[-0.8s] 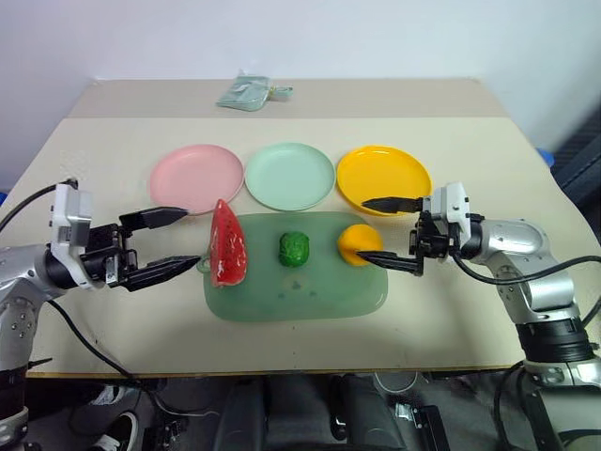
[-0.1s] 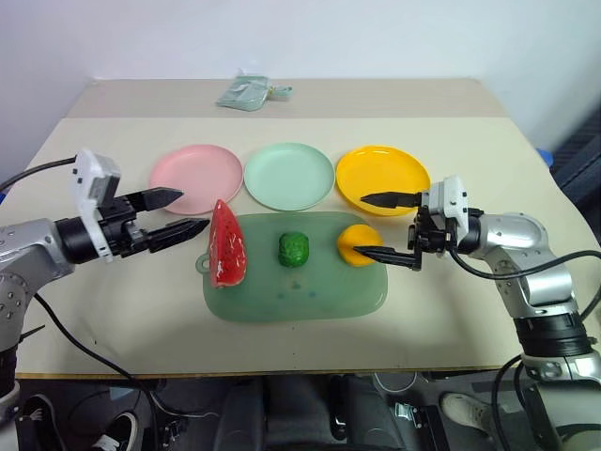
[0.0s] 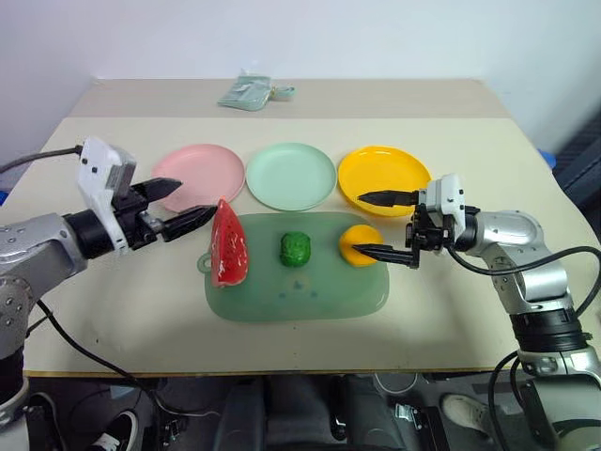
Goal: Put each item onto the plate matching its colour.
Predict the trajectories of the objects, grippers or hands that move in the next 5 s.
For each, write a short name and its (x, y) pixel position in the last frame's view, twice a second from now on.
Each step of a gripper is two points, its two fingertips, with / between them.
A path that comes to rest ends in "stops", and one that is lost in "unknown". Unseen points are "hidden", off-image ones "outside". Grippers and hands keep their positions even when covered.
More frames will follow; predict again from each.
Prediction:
red watermelon slice: (228, 246) (228, 246) (232, 245) (233, 244) (233, 244) (231, 244) (224, 234) (213, 189) (203, 158) (208, 168) (206, 167)
left gripper: (182, 182)/(218, 207) (178, 204)/(224, 212) (198, 218)/(240, 224) (211, 225)/(251, 231) (223, 222)/(249, 226) (228, 220)/(240, 222) (225, 213)/(232, 214) (211, 168)/(218, 169) (200, 137)/(208, 138) (191, 124)/(228, 137) (272, 191)/(287, 228)
right gripper: (357, 197)/(351, 246) (347, 196)/(344, 243) (347, 198)/(343, 247) (349, 198)/(344, 247) (352, 198)/(346, 247) (353, 198)/(347, 247) (353, 192)/(344, 240) (347, 164)/(329, 209) (345, 145)/(320, 187) (347, 148)/(322, 190) (356, 178)/(342, 223)

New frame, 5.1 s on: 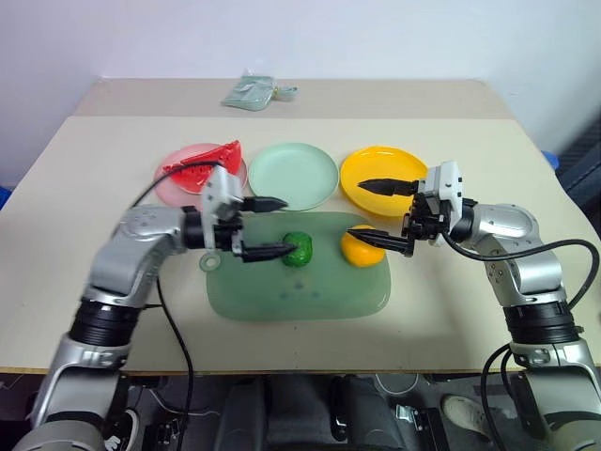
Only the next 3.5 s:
green lime: (299, 249) (299, 249) (300, 169) (291, 173) (315, 165) (304, 166) (299, 166) (299, 166)
yellow-orange citrus fruit: (364, 246) (364, 246) (364, 246) (364, 246) (361, 244) (361, 244) (373, 186) (378, 178)
left gripper: (288, 204)/(299, 246) (307, 225)/(315, 266) (290, 158)/(318, 179) (280, 168)/(303, 178) (273, 193)/(280, 236) (258, 220)/(265, 263) (260, 204)/(270, 245) (260, 192)/(274, 230)
right gripper: (358, 184)/(346, 230) (363, 181)/(349, 226) (367, 176)/(350, 221) (357, 176)/(342, 222) (362, 209)/(352, 252) (359, 218)/(349, 255) (376, 166)/(357, 197) (386, 157)/(359, 180)

